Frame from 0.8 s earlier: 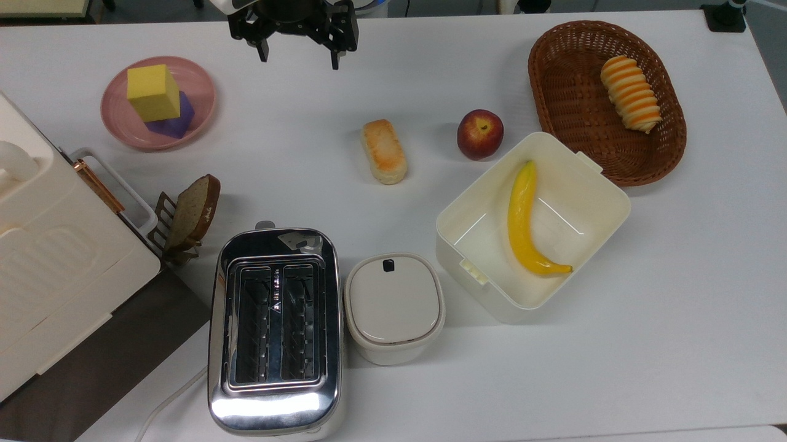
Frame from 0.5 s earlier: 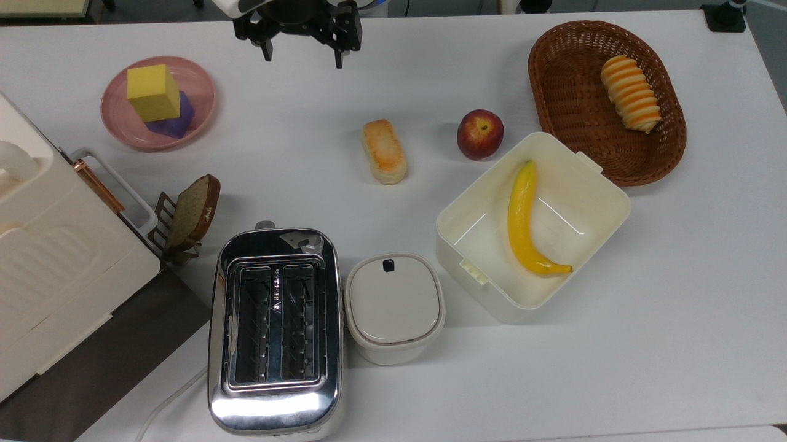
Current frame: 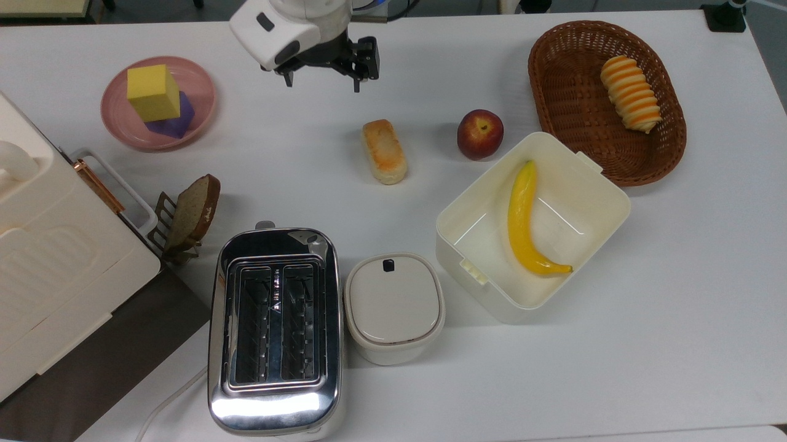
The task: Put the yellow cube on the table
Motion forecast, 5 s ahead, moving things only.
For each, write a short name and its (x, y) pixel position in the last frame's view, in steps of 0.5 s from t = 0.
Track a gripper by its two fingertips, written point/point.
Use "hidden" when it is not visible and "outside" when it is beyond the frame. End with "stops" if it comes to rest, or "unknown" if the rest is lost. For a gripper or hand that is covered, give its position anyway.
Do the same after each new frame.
yellow cube: (154, 92) (154, 92) (154, 92) (154, 92) (152, 91) (158, 88) (208, 69) (290, 97) (318, 141) (308, 160) (298, 168)
gripper: (292, 79)/(354, 83) (222, 68)/(285, 75) (116, 47)/(177, 48) (104, 88)/(162, 90) (111, 89)/(167, 90) (122, 90)/(176, 90) (192, 69)/(225, 64) (283, 89)/(317, 85) (301, 145)/(333, 146) (290, 142)/(344, 148) (274, 108)/(335, 114)

